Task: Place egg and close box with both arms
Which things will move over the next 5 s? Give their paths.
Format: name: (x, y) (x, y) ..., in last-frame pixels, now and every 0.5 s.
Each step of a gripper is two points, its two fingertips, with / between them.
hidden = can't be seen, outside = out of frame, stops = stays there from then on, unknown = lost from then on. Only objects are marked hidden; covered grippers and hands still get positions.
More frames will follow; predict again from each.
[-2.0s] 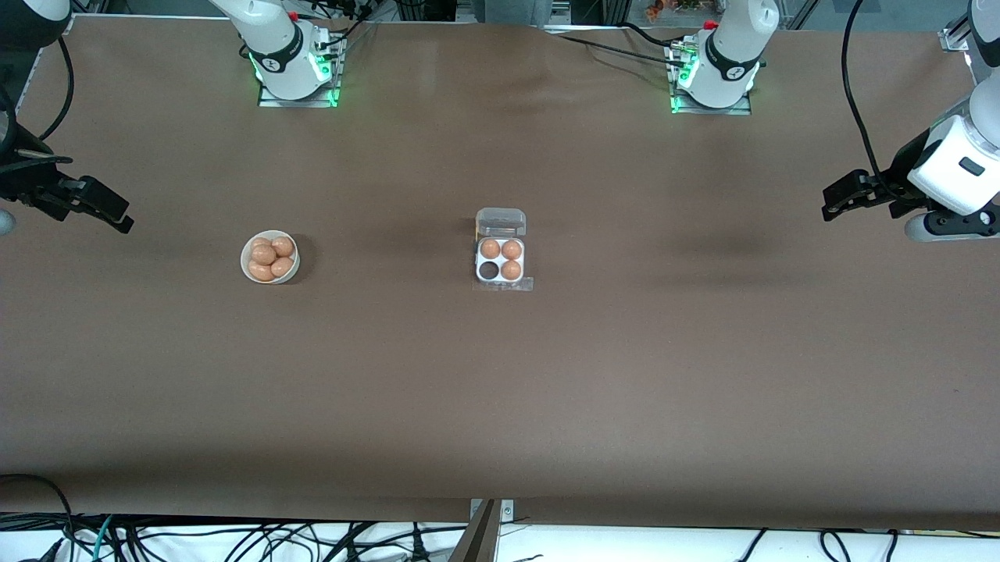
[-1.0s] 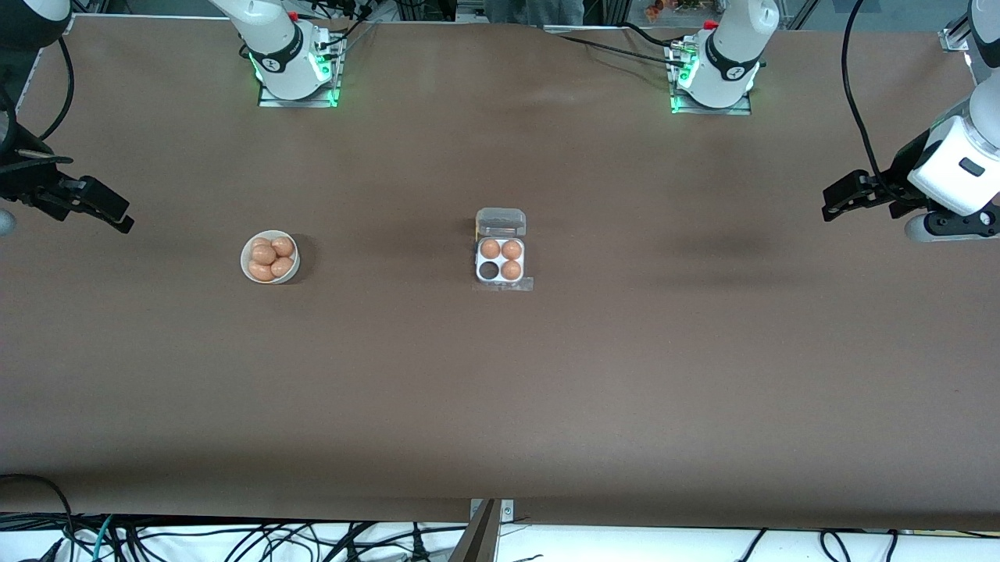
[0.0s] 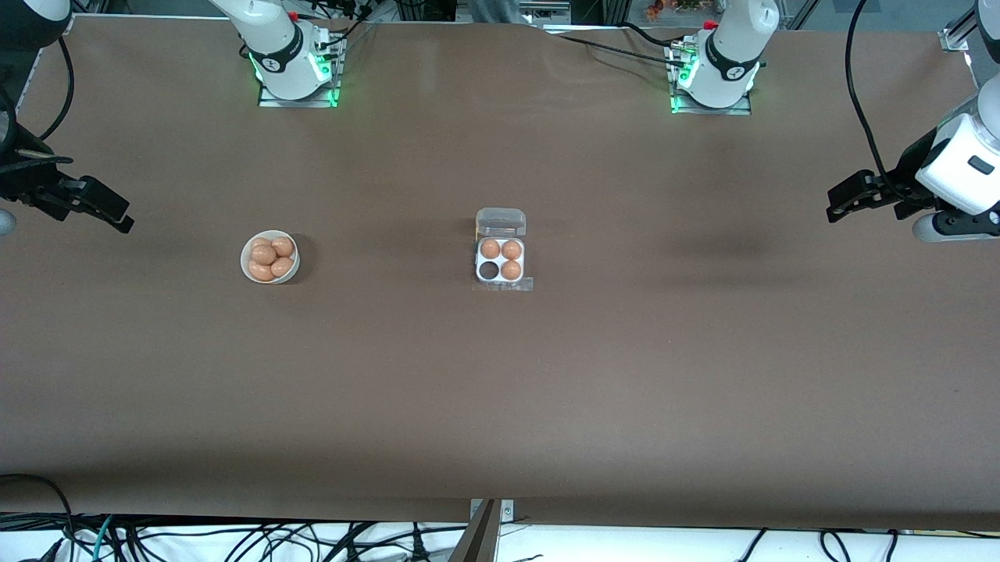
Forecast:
robot's right gripper: (69, 216)/(127, 227) (69, 216)/(127, 227) (69, 216)/(127, 227) (72, 216)/(130, 228) (163, 247)/(213, 254) (220, 266)/(263, 269) (233, 257)/(274, 257) (237, 255)/(278, 254) (242, 257)/(281, 256) (254, 258)/(274, 258) (254, 258)/(274, 258)

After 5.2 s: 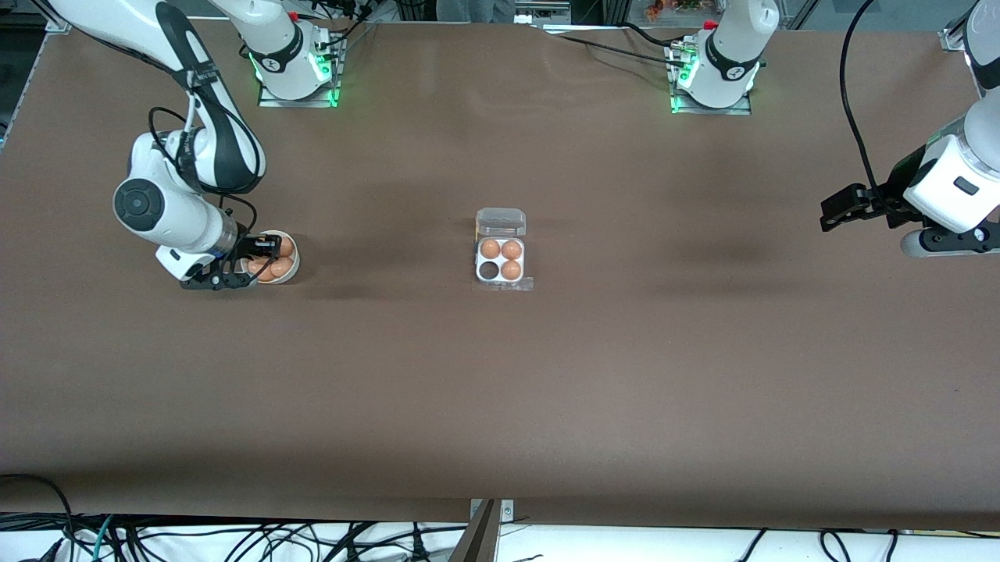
brown egg: (261, 256) (337, 264) (413, 271) (471, 275) (490, 271) stops
robot's left gripper: (825, 225)/(886, 221) (825, 225)/(887, 221) (826, 225)/(887, 222) (826, 225)/(887, 222) (826, 226)/(887, 222) (820, 225)/(881, 222) (793, 225)/(836, 225) (700, 222)/(721, 223) (592, 208)/(606, 207) (541, 192)/(549, 191) (517, 187)/(523, 186)
robot's right gripper: (253, 256)/(273, 256) (290, 262)/(312, 262) (408, 270)/(429, 273) (463, 271)/(484, 274) (477, 265)/(497, 268) (480, 269)/(502, 272) (461, 278)/(501, 285) (387, 310)/(430, 319) (300, 323)/(345, 333) (181, 283)/(233, 293) (66, 192)/(126, 202)

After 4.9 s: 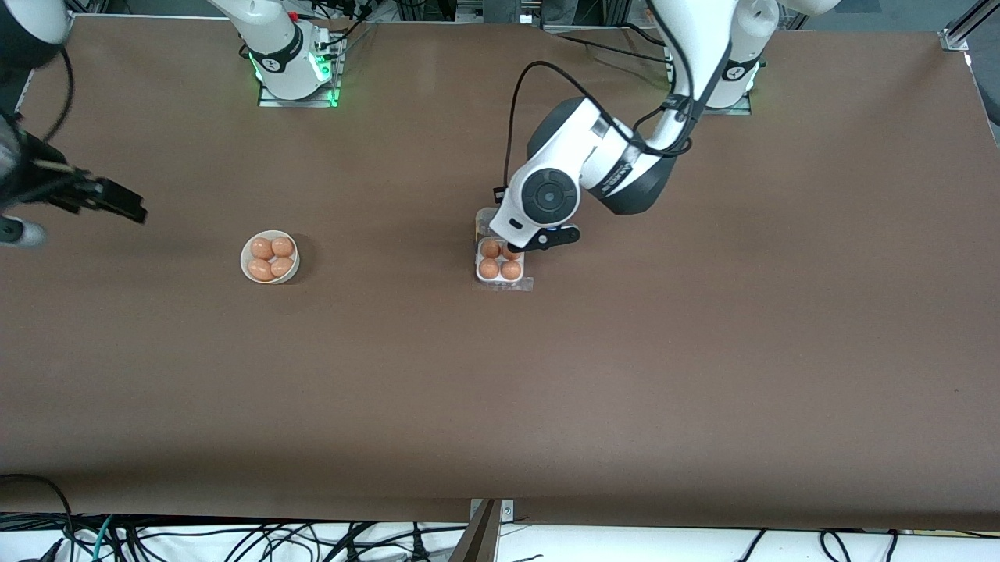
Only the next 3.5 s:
robot's left gripper: (523, 188)/(530, 187) (510, 191)/(516, 190) (505, 209)/(513, 208) (524, 252)/(538, 249) (583, 304)/(622, 291) (657, 337)/(708, 319) (790, 312)/(848, 302) (837, 237)/(896, 230)
robot's right gripper: (85, 211)/(144, 220) (66, 176)/(127, 187) (79, 193)/(140, 203) (81, 201)/(141, 211) stops

